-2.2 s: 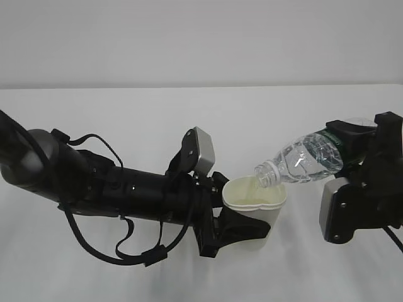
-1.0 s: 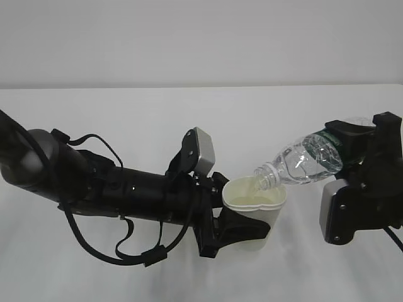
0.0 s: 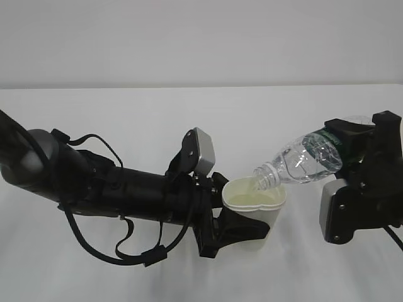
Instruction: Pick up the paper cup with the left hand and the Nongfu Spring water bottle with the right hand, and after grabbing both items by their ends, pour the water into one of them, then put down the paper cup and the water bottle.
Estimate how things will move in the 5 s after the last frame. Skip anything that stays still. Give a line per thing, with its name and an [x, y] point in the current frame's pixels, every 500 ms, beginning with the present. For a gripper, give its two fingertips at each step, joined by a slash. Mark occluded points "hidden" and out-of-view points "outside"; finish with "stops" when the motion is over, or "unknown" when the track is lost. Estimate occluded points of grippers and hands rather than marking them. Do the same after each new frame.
white paper cup: [253, 213] [253, 213] [253, 213] [253, 213] [253, 214] [253, 214] [252, 209] [252, 203] [252, 197] [242, 188] [232, 180]
clear water bottle with green label: [317, 154] [317, 153] [317, 153] [317, 153] [317, 153] [317, 153] [319, 147] [322, 141] [324, 134] [333, 118] [339, 101]
robot's left gripper: [258, 205]/[267, 228] [258, 205]/[267, 228] [258, 205]/[267, 228] [258, 206]/[267, 228] [258, 206]/[267, 228] [258, 206]/[266, 229] [258, 205]/[266, 229] [257, 192]/[268, 214] [258, 189]/[269, 210] [247, 180]/[258, 199] [236, 171]/[246, 189]
robot's right gripper: [328, 149]/[331, 125] [328, 149]/[331, 125] [328, 149]/[331, 125] [328, 149]/[331, 125] [328, 149]/[330, 125] [327, 149]/[330, 124] [326, 149]/[332, 124] [324, 148]/[337, 123] [322, 147]/[340, 124] [320, 140]/[344, 121] [323, 121]/[350, 109]

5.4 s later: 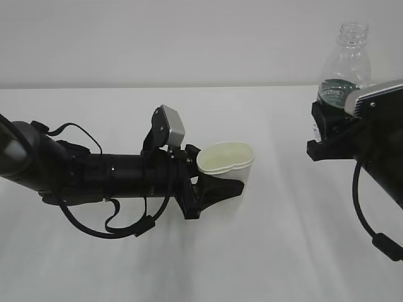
white paper cup: [225, 174] [225, 174] [225, 174] [225, 174] [226, 175] [226, 175] [226, 176] [225, 175] [222, 173] [209, 164] [187, 151]
clear water bottle with green label: [342, 87] [329, 99] [313, 112] [314, 127] [312, 128] [312, 129] [312, 132] stops
robot's left gripper: [231, 168]/[241, 185] [231, 168]/[241, 185] [231, 168]/[241, 185] [231, 168]/[241, 185] [231, 169]/[241, 187] [231, 169]/[241, 187] [231, 169]/[241, 187] [231, 169]/[241, 187] [229, 168]/[239, 185] [218, 161]/[230, 176] [191, 147]/[202, 159]
robot's right gripper: [318, 110]/[344, 103] [308, 122]/[333, 117] [294, 132]/[316, 129] [295, 150]/[317, 149] [293, 146]/[315, 145] [292, 146]/[316, 145] [288, 146]/[321, 145] [295, 141]/[329, 140] [297, 143]/[333, 140] [310, 153]/[349, 148] [316, 151]/[356, 147]

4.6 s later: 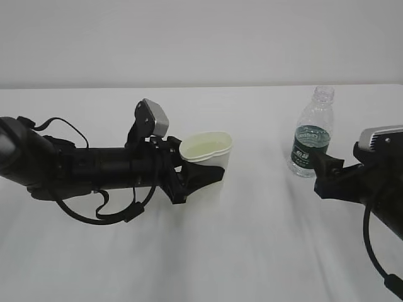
white paper cup: [206, 162] [179, 148] [149, 143] [119, 138] [106, 151] [103, 155] [101, 161] stops
robot's left gripper: [211, 157]/[222, 171] [182, 142]/[193, 153] [147, 127]/[158, 137] [120, 132]/[133, 140] [109, 146]/[123, 153] [104, 149]/[119, 157] [103, 157]/[119, 164] [103, 157]/[118, 165] [103, 157]/[121, 166] [102, 156]/[122, 166] [102, 158]/[124, 169]

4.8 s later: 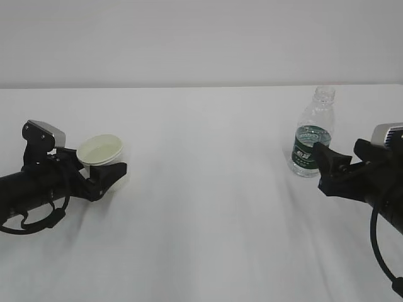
robot's left gripper: [101, 156]/[123, 167] [100, 164]/[122, 175] [86, 187]/[110, 195] [79, 192]/[103, 196] [70, 180]/[94, 186] [47, 132]/[72, 136] [14, 100]/[41, 104] outside/[6, 95] outside outside outside
robot's right gripper: [316, 150]/[353, 147] [316, 150]/[353, 147] [318, 157]/[355, 154] [323, 144]/[359, 143] [341, 122]/[380, 123] [360, 112]/[401, 113] [392, 84]/outside outside outside outside outside

